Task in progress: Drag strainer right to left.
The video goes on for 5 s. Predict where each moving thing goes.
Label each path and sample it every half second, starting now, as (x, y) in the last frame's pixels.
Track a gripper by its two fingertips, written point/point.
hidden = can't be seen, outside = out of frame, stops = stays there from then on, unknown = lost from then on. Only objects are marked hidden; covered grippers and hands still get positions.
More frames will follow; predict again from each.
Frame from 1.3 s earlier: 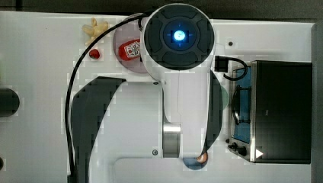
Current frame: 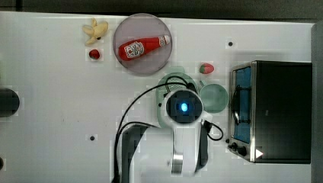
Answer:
green oval strainer: (178, 104) (178, 104) (178, 104) (170, 105) (157, 108) (138, 109) (118, 109) (103, 109) (87, 105) (71, 103) (73, 105)
gripper: (178, 128)/(169, 104) (171, 125)/(167, 104) (168, 119)/(167, 98) (153, 119)/(151, 98) (142, 123)/(141, 103) (123, 124)/(123, 103) (105, 126)/(105, 105) (87, 119)/(88, 99) (76, 114)/(78, 94) (67, 116)/(68, 96) (61, 119)/(62, 98)

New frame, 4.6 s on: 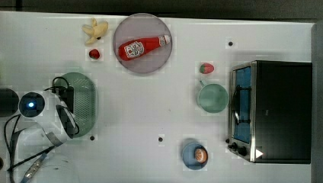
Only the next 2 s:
gripper: (63, 116)/(63, 96) (67, 122)/(67, 102) (73, 110)/(67, 87) (146, 97)/(131, 65) (244, 125)/(229, 92)

